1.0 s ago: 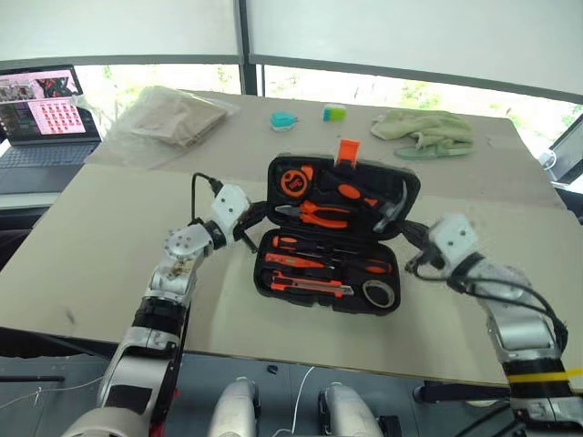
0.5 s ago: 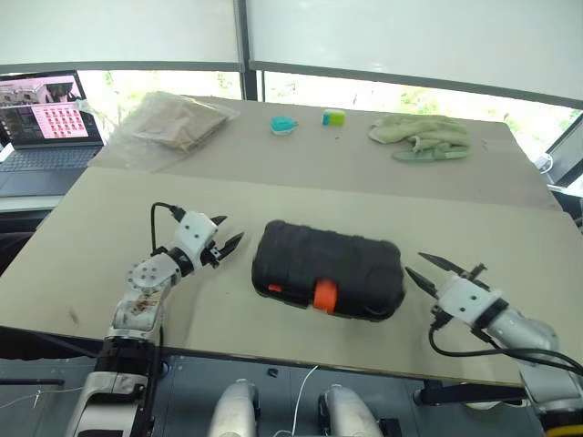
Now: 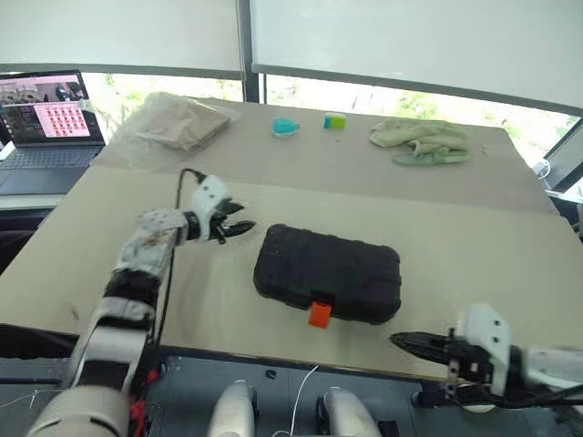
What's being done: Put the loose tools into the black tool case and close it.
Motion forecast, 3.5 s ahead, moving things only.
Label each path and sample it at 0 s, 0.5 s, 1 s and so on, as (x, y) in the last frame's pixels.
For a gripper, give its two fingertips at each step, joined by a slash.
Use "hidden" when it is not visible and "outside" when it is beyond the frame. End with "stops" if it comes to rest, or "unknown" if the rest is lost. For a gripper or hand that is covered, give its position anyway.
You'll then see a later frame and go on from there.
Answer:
black tool case with orange latch: (327, 274) (331, 271) (335, 267) (337, 266) (334, 265) (326, 262) (324, 257) (325, 257)
left gripper: (244, 208)/(256, 223) (281, 228)/(286, 238) (311, 252)/(312, 260) (330, 258)/(329, 265) (333, 257)/(332, 264) (333, 257)/(332, 263) (337, 256)/(336, 263) (339, 257)/(338, 263)
right gripper: (390, 336)/(390, 340) (380, 329)/(380, 333) (380, 322)/(380, 326) (366, 316)/(366, 320) (353, 307)/(353, 310) (342, 298)/(342, 301) (359, 280)/(358, 284) (361, 287)/(361, 290)

